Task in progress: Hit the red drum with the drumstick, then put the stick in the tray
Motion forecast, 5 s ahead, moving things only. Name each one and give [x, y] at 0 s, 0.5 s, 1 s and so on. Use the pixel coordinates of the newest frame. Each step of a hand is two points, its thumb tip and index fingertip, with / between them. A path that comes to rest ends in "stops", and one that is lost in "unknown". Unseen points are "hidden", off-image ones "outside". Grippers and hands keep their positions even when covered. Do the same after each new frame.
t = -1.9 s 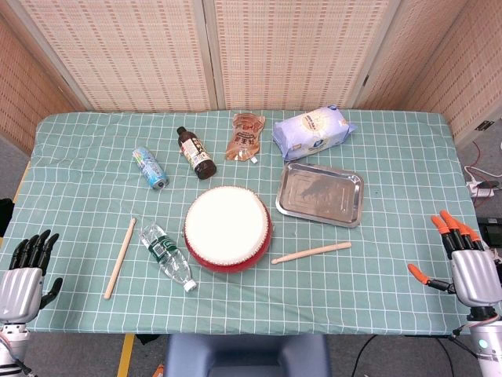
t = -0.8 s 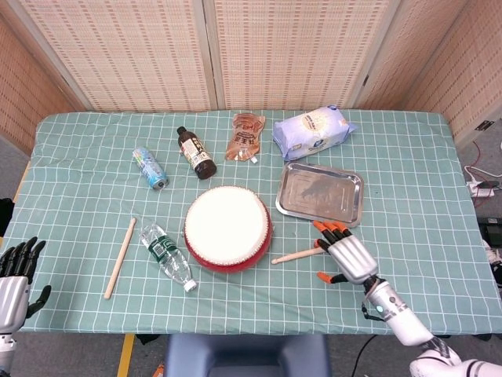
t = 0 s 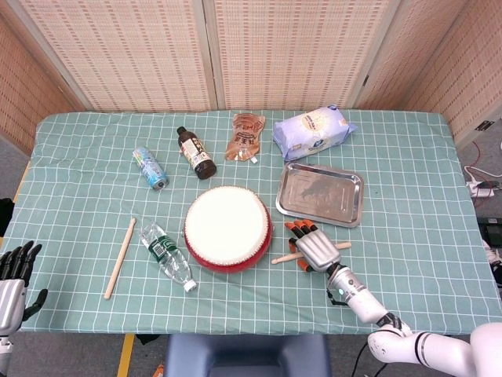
wooden drumstick: [311, 253] [312, 254] [311, 247] [322, 237] [330, 230] [334, 228] [344, 230] [349, 238] [342, 237] [333, 233] [323, 232]
left robot hand: [45, 291]/[40, 245] [44, 291]/[39, 246] [45, 291]/[40, 246] [47, 290]/[43, 245] [49, 290]/[46, 244] [51, 289]/[50, 243] stops
right robot hand: [299, 262]/[292, 247] [299, 261]/[293, 250] [297, 252]/[294, 241] [319, 237]/[312, 226] [333, 227]/[322, 220] [336, 226]/[322, 226] [335, 232]/[322, 231] [326, 241]/[317, 237] [319, 242]/[316, 250] [316, 241]/[315, 254] [313, 242]/[313, 254]

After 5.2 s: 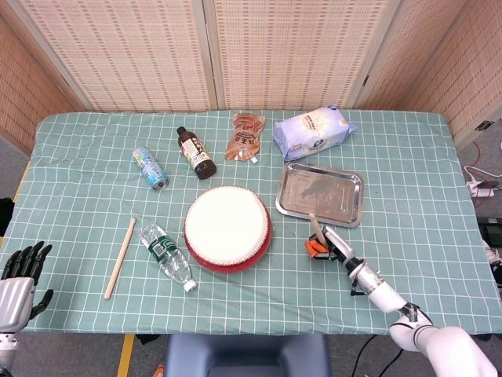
wooden drumstick: [320, 234] [313, 230] [296, 199] [279, 199] [270, 194] [279, 200] [272, 195] [278, 200] [271, 195] [275, 198] [300, 190]
right robot hand: [312, 243]/[312, 254] [312, 235]/[312, 245] [305, 202]/[306, 210] [287, 203]/[289, 207] [279, 198]/[282, 205] [284, 204]/[287, 207] [278, 199]/[282, 205] [282, 204]/[286, 207] [277, 198]/[280, 205] [280, 202]/[284, 207] [305, 196]/[307, 201]

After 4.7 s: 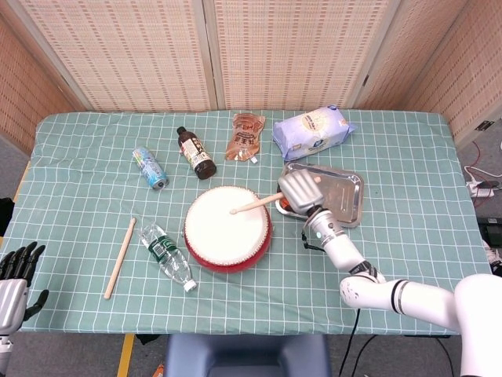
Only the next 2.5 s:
wooden drumstick: [276, 196] [316, 185] [328, 186] [321, 192] [316, 194] [316, 193]
right robot hand: [282, 200]/[285, 207] [321, 192]/[322, 198] [332, 195]/[334, 199] [323, 202]/[327, 176] [322, 199]/[326, 158] [366, 220]/[371, 176]

